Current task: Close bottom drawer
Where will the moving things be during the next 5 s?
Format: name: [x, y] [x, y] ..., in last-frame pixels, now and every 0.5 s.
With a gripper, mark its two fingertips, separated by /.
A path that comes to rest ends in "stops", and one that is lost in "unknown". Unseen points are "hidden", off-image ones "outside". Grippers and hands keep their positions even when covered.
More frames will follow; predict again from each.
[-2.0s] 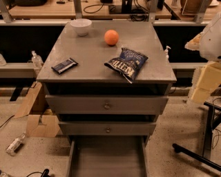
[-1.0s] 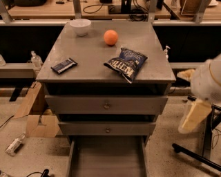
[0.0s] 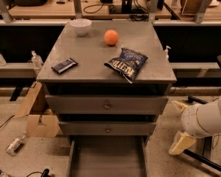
robot gripper with yellow fingers: [172, 102]/[171, 153] [171, 105]/[170, 156] [169, 115]/[166, 164] [168, 129]/[166, 170] [167, 144]/[166, 176] [165, 148]/[164, 176] [163, 152]/[162, 176] [157, 164]/[158, 176] outside outside outside

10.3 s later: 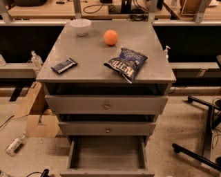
gray wooden drawer with round knob: [107, 156] [108, 154] [108, 152] [108, 150] [108, 149] [108, 147] [108, 144] [108, 143] [107, 141] [108, 139] [108, 136]
robot gripper with yellow fingers: outside outside outside [132, 170]/[131, 174] [131, 169]/[131, 172] [130, 165]/[130, 168] [129, 161]/[129, 164] [129, 158]/[129, 161] [129, 155]/[128, 158] [130, 154]/[129, 157] [130, 148]/[130, 150]

